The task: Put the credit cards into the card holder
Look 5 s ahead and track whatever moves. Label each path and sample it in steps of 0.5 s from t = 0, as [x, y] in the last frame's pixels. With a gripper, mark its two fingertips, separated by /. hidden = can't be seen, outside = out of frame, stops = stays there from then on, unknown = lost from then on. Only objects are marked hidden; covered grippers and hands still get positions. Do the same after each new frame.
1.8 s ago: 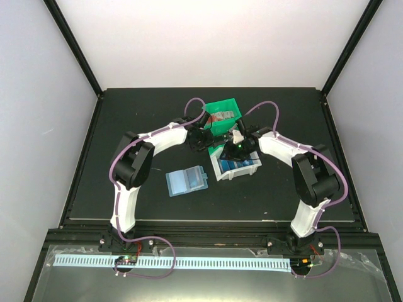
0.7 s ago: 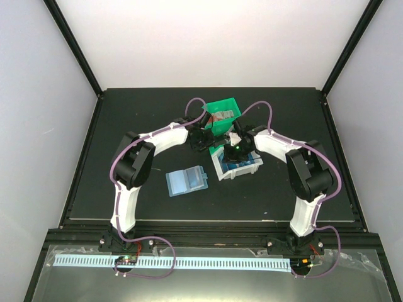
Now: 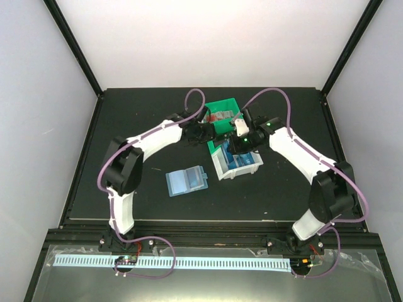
blue credit card: [227, 152] [201, 155] [197, 178] [194, 177] [192, 177] [191, 176] [189, 173] [188, 176] [187, 178] [187, 180] [187, 182]
robot's left gripper: [203, 141]/[217, 137] [173, 160]/[187, 156] [167, 185]/[175, 182] [167, 185]/[173, 183] [166, 184]/[171, 182] [166, 182]/[171, 181] [166, 182]/[171, 181] [167, 182]/[172, 180] [167, 181]/[173, 179] [166, 182]/[173, 180] [168, 185]/[176, 182]
robot's right gripper: [228, 150]/[228, 150] [203, 154]/[203, 154] [196, 178]/[196, 178] [193, 175]/[193, 175] [192, 175]/[192, 175] [191, 174]/[191, 174] [189, 171]/[189, 171] [190, 176]/[190, 176] [184, 177]/[184, 177] [182, 176]/[188, 178] [181, 180]/[192, 181]

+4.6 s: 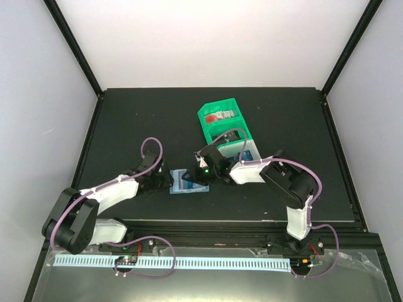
green and white card bins: [230, 138] [230, 138] [230, 138] [230, 138] [230, 138] [233, 138] [241, 136] stops
black credit card: [220, 140] [220, 140] [220, 140] [220, 140] hidden hidden hidden [234, 140] stops
black credit card: [222, 139] [222, 139] [222, 139] [222, 139] hidden hidden hidden [235, 140] stops
robot's left gripper: [165, 183]/[173, 180] [169, 185]/[176, 183] [172, 187]/[178, 185] [165, 187]/[176, 184] [173, 165]/[187, 163] [169, 169]/[182, 165] [169, 169]/[182, 164] [171, 166]/[188, 159] [178, 150]/[194, 144] [188, 147]/[203, 141] [206, 144]/[218, 139]
robot's right gripper: [182, 178]/[190, 180] [179, 180]/[191, 181] [178, 183]/[188, 183] [187, 163]/[203, 160] [194, 135]/[209, 134] [198, 146]/[212, 146] [218, 149]/[233, 150] [221, 121]/[236, 123] [228, 126]/[240, 125] [232, 139]/[243, 137] [229, 142]/[239, 140]

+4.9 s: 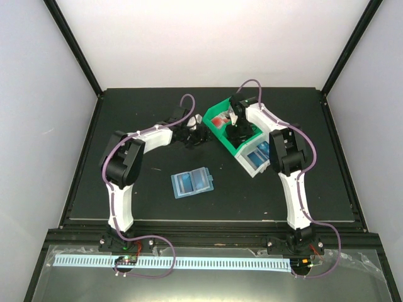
green and white card bins: [242, 137] [236, 141] stops
black credit card: [234, 140] [225, 143] [223, 143] [222, 142] [221, 142] [222, 137] [224, 122] [221, 116] [219, 111] [217, 106] [215, 102]
black credit card: [235, 140] [225, 143] [223, 143] [222, 142] [221, 142] [222, 137] [224, 122] [221, 116] [219, 111] [217, 106] [216, 102]
robot's left gripper: [204, 144]/[216, 138] [208, 143]/[218, 139] [209, 145]/[218, 141] [209, 146]/[217, 143] [210, 146]/[216, 143] [209, 146]/[217, 143] [206, 128]/[218, 124] [215, 123]/[223, 116] [221, 112]/[222, 111] [214, 109]/[214, 108] [212, 103]/[212, 103]
robot's right gripper: [230, 142]/[241, 140] [222, 143]/[230, 143] [222, 142]/[227, 143] [218, 142]/[223, 144] [219, 145]/[221, 145] [224, 137]/[225, 137] [226, 121]/[227, 121] [224, 115]/[225, 115] [225, 110]/[227, 112] stops

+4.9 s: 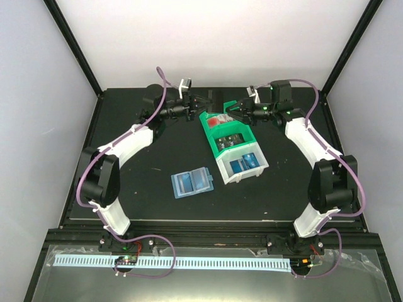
black credit card: [215, 102] [215, 104] [214, 104] [213, 105] [213, 107] [212, 107] [210, 104] [207, 106] [202, 119] [197, 132] [182, 168]
black credit card: [216, 102] [216, 104] [215, 104] [214, 105] [214, 107] [213, 107] [212, 104] [214, 102] [222, 102] [229, 103] [211, 160]
robot's left gripper: [212, 103]/[212, 102] [212, 106]/[212, 105] [211, 105]/[211, 104] [211, 107]/[211, 106] [210, 108]/[211, 108] [210, 108]/[210, 107] [210, 106]/[210, 105] [208, 104]/[208, 103] [208, 107]/[208, 107] [196, 132]/[196, 131] [182, 170]/[182, 170]
robot's right gripper: [227, 109]/[229, 113] [225, 104]/[227, 109] [223, 110]/[224, 112] [222, 107]/[225, 111] [222, 111]/[222, 112] [219, 112]/[220, 113] [215, 107]/[216, 108] [216, 101]/[216, 101] [225, 96]/[225, 96] [233, 103]/[233, 103] [212, 163]/[212, 163]

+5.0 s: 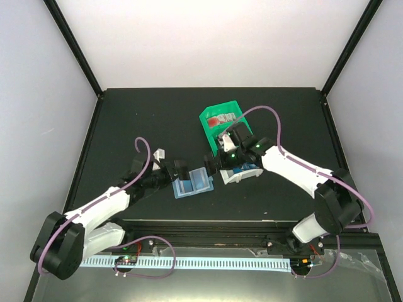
black credit card: [182, 170] [186, 178] [188, 181] [191, 180] [193, 180] [194, 181] [195, 181] [195, 181] [195, 181] [196, 181] [199, 182]
black credit card: [210, 164] [209, 169] [209, 174] [210, 176] [210, 176] [210, 176] [210, 176] [210, 176] [210, 176] [211, 175] [213, 174]
robot's left gripper: [182, 171]/[182, 171] [188, 180]/[189, 180] [187, 180]/[188, 180] [191, 181]/[191, 181] [194, 181]/[194, 181] [196, 184]/[198, 182] [192, 187]/[201, 181] [190, 187]/[200, 182] [190, 187]/[191, 186] [192, 187]/[193, 186] [195, 188]/[195, 188]
robot's right gripper: [212, 165]/[212, 165] [211, 171]/[211, 171] [209, 176]/[209, 176] [211, 177]/[211, 177] [211, 177]/[211, 177] [212, 177]/[212, 177] [212, 176]/[212, 176] [212, 176]/[212, 176] [212, 176]/[212, 176] [215, 173]/[215, 173] [216, 174]/[216, 174]

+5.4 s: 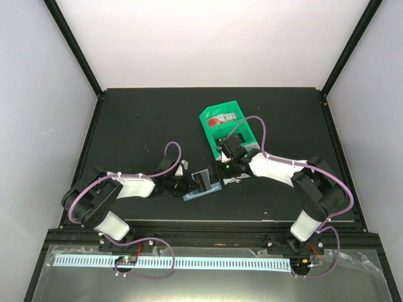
light blue card holder: [201, 184] [202, 184] [202, 184] [202, 183] [201, 179] [201, 177] [201, 177] [201, 177] [198, 176] stops
blue credit card: [195, 186] [196, 185] [196, 185] hidden hidden [195, 177] [195, 177] [195, 177] [192, 177] stops
black credit card: [201, 182] [204, 181] [206, 180] [208, 179] [208, 176] [208, 175] [208, 174] [208, 174] [204, 172] stops
black credit card: [214, 173] [222, 170] [219, 175] [219, 174] [219, 174] [219, 174] [219, 174] [219, 173] [214, 170] stops
robot's left gripper: [198, 187]/[199, 187] [199, 187]/[202, 185] [200, 187]/[210, 185] [203, 185]/[212, 184] [202, 180]/[212, 181] [198, 176]/[210, 177] [201, 174]/[212, 176] [181, 172]/[198, 173] [169, 182]/[182, 180] [180, 183]/[186, 181] [182, 181]/[188, 179]

